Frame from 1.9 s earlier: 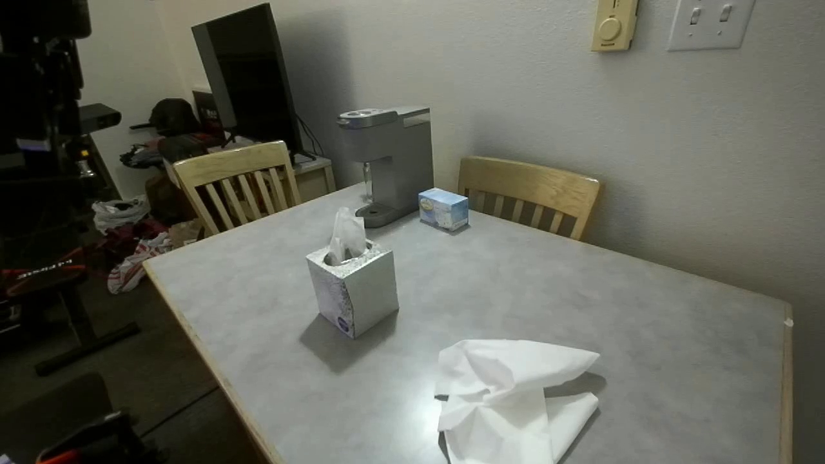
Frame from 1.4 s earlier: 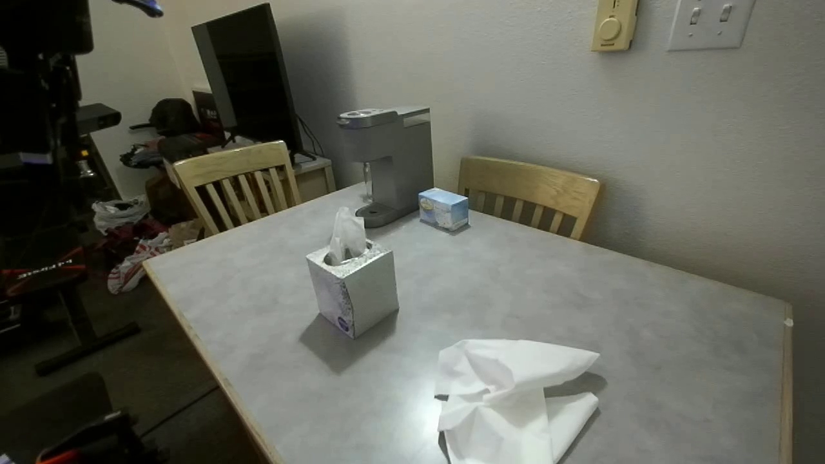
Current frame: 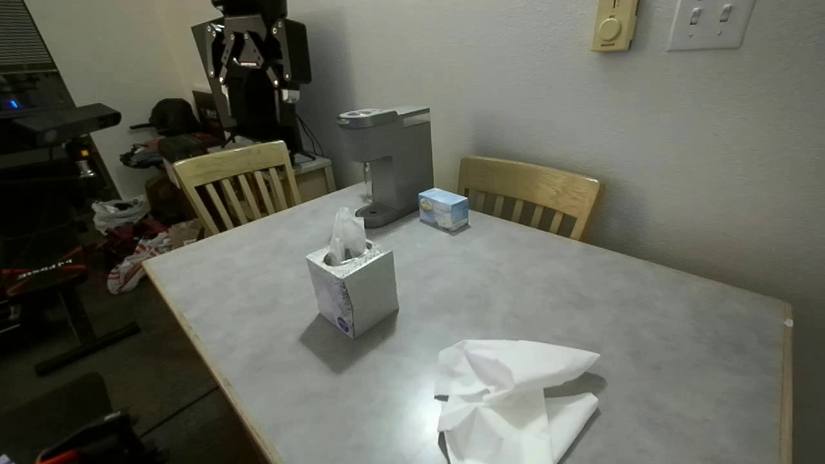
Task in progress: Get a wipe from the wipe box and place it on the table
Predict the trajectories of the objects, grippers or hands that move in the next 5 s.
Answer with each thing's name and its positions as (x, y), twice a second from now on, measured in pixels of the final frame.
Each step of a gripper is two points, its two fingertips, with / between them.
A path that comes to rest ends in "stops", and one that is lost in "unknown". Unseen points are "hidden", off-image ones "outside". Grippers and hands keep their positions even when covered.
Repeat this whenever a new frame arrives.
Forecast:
black two-finger gripper: (229, 129)/(291, 122) (273, 130)/(323, 132) (332, 147)/(371, 151) (354, 176)/(389, 187) (360, 174)/(393, 187) (348, 176)/(379, 191) (341, 188)/(371, 203) (338, 201)/(368, 215) (336, 214)/(364, 227) (346, 221)/(358, 227) (351, 213)/(356, 215)

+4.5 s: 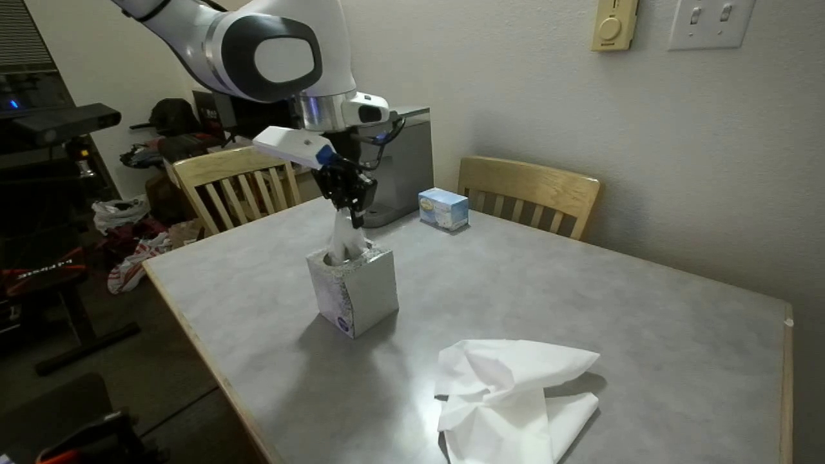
white tissue wipe: (347, 238) (347, 235) (349, 223) (347, 198) (356, 170) (405, 140) (462, 131) (491, 202) (524, 276) (503, 350) (497, 377)
black two-finger gripper: (347, 222)/(357, 227) (351, 210)/(356, 213) (349, 178)/(355, 180) (353, 136)/(358, 139) (365, 95)/(370, 95) (407, 65)/(412, 65) (464, 51)/(468, 50) (499, 125)/(506, 125) (527, 201)/(534, 201) (517, 294)/(524, 294) (509, 342)/(517, 343)

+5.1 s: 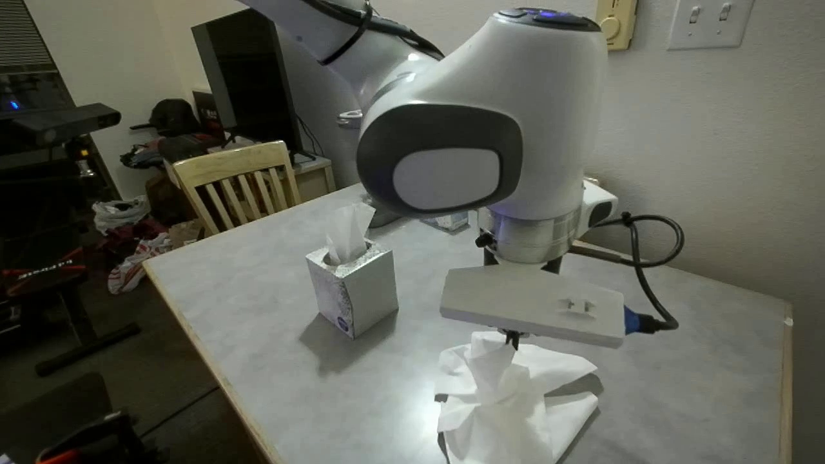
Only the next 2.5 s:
white tissue wipe: (496, 380) (487, 397) (483, 384) (474, 388) stops
black two-finger gripper: (508, 348)/(516, 349) (490, 373)/(499, 374) (498, 361)/(514, 363) (493, 274)/(551, 284) (451, 214)/(513, 221) (408, 156)/(469, 160)

